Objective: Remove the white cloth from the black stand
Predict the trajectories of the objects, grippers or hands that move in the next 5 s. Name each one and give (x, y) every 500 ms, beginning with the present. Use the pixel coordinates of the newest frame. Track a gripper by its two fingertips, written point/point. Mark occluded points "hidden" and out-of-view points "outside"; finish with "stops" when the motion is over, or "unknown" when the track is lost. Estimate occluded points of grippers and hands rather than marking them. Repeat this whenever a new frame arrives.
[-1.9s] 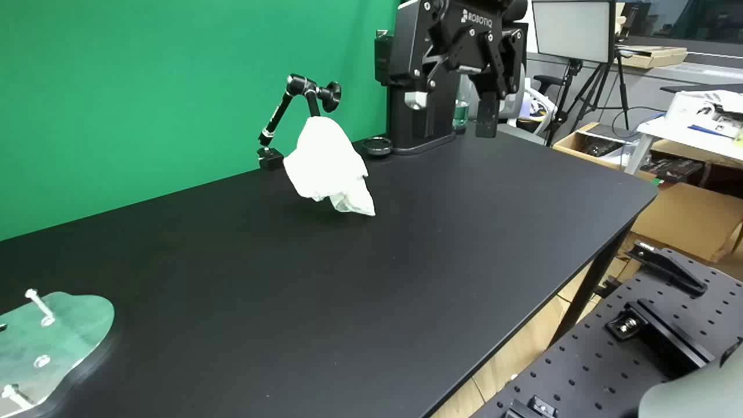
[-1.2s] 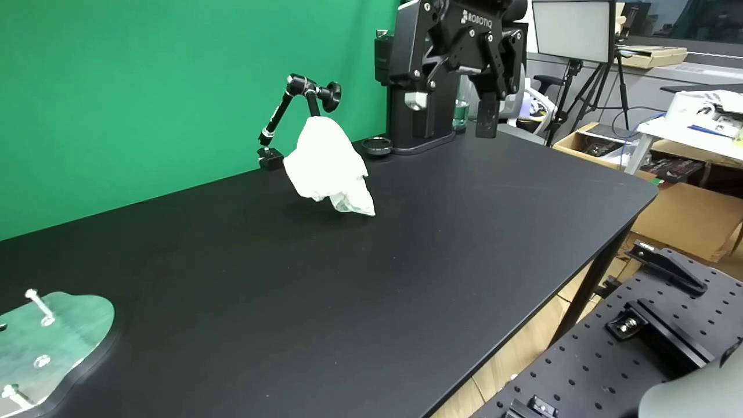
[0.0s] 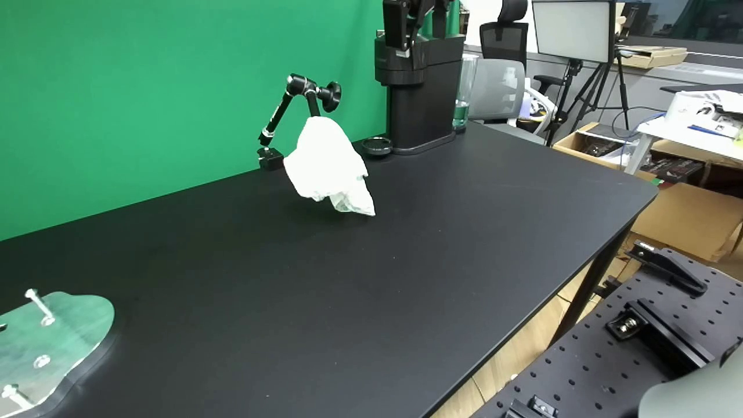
gripper: (436, 36)/(408, 67) (382, 76)/(358, 103) (357, 111)/(334, 134) (345, 119)/(322, 141) (336, 133)/(324, 143) (331, 137)/(325, 141) (334, 138)/(327, 142) (353, 159)/(344, 163) (361, 136)/(346, 142) (371, 118)/(338, 135) (370, 122)/(333, 142)

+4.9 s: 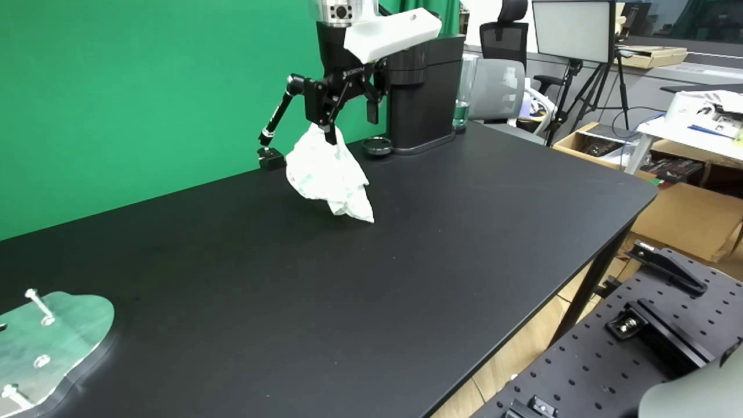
white cloth: (329, 171) (329, 171) (329, 171) (327, 173) (329, 174) (329, 173) (329, 173) (329, 173) (329, 173) (330, 173) (346, 172)
gripper: (370, 121)/(333, 141) (362, 129)/(338, 143) (346, 137)/(340, 140) (335, 141)/(335, 141) (331, 155)/(331, 155) (345, 138)/(334, 145) (353, 116)/(325, 135) (351, 124)/(322, 141) (339, 138)/(328, 144) (332, 143)/(332, 143) (351, 147)/(350, 147)

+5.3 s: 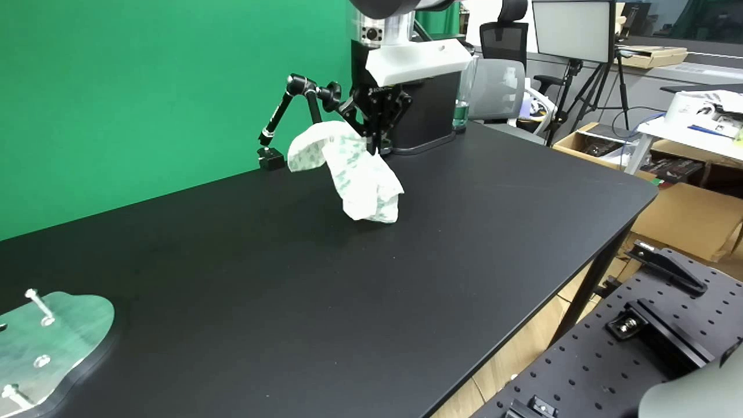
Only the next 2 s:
white cloth: (354, 172) (364, 181) (368, 193) (366, 210) (364, 226)
gripper: (373, 150)/(372, 150) (392, 160)/(390, 161) (383, 175)/(382, 176) (375, 204)/(374, 205) (372, 209)/(371, 210)

